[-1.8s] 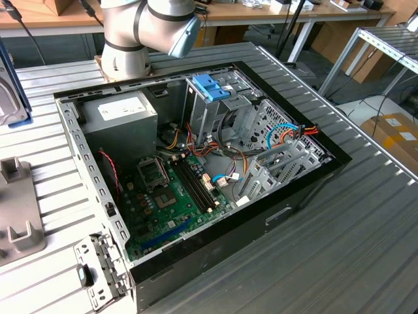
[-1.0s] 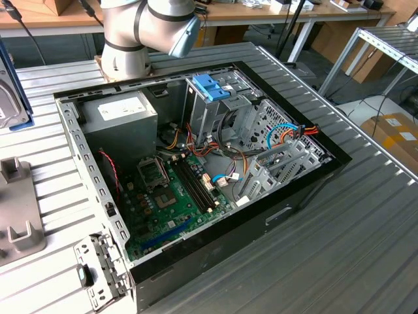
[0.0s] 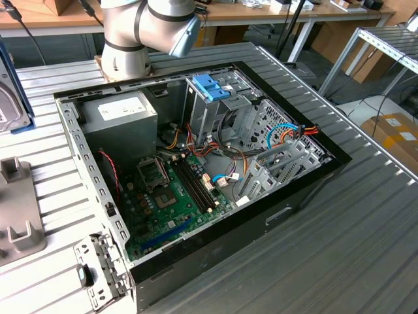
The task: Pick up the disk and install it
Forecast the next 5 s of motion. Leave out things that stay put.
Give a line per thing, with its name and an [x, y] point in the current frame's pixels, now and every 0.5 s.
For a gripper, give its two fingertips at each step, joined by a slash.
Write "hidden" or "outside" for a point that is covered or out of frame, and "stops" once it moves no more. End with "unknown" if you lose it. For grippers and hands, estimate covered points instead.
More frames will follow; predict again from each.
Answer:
hard disk in blue caddy: [8, 90] [8, 90] [8, 91] [8, 92] [8, 92] [9, 93] [9, 93] [10, 95] stops

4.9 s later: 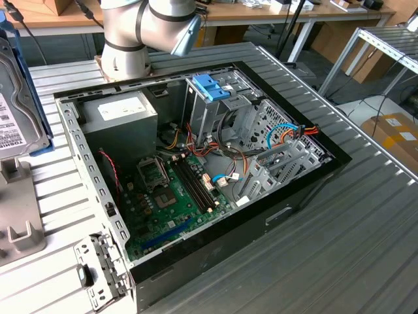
hard disk in blue caddy: [12, 97] [12, 98] [12, 99] [13, 100] [13, 101] [14, 102] [15, 102] [16, 103] [16, 104] stops

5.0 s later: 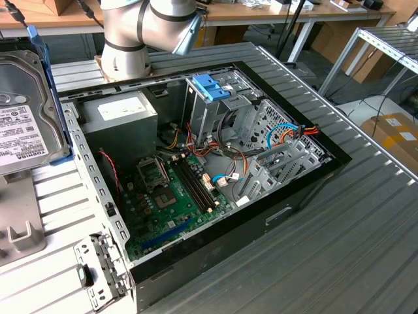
hard disk in blue caddy: [18, 107] [20, 108] [21, 110] [23, 112] [25, 113] [26, 115] [28, 117] [29, 119] [30, 121] [32, 123] [34, 125]

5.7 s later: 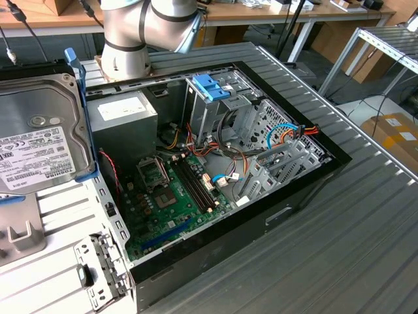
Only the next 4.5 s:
hard disk in blue caddy: [36, 128] [40, 133] [45, 137] [52, 140] [56, 142] [59, 144] [61, 146] [64, 147] [67, 150] [71, 152]
gripper: outside outside [11, 127]/[16, 152] [16, 128]/[21, 153] [21, 129]/[27, 154] [25, 130]/[32, 155] [30, 132]/[36, 157] [33, 134]/[40, 158] [37, 135]/[44, 160] [41, 137]/[48, 162]

